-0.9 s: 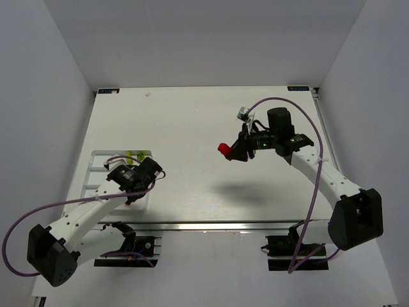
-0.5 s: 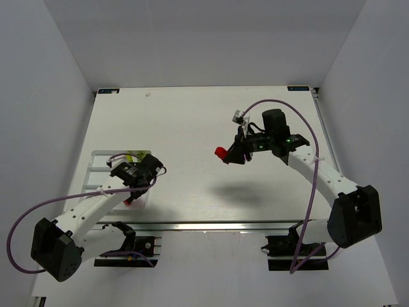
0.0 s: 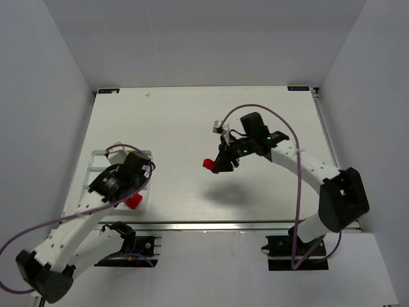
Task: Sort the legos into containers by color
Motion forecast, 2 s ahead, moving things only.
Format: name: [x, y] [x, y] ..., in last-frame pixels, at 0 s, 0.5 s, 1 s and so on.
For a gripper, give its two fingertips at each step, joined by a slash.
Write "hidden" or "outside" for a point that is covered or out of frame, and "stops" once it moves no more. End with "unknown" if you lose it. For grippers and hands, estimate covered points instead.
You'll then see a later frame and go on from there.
red lego brick: [209, 164] hidden [140, 191] stops
robot's left gripper: [139, 178]/[139, 178] [116, 162]/[132, 162] [123, 162]/[140, 167] [129, 164]/[134, 166] [166, 160]/[184, 163]
robot's right gripper: [211, 171]/[213, 165] [154, 181]/[154, 175] [134, 199]/[136, 190] [150, 183]/[150, 183] [216, 145]/[229, 131]

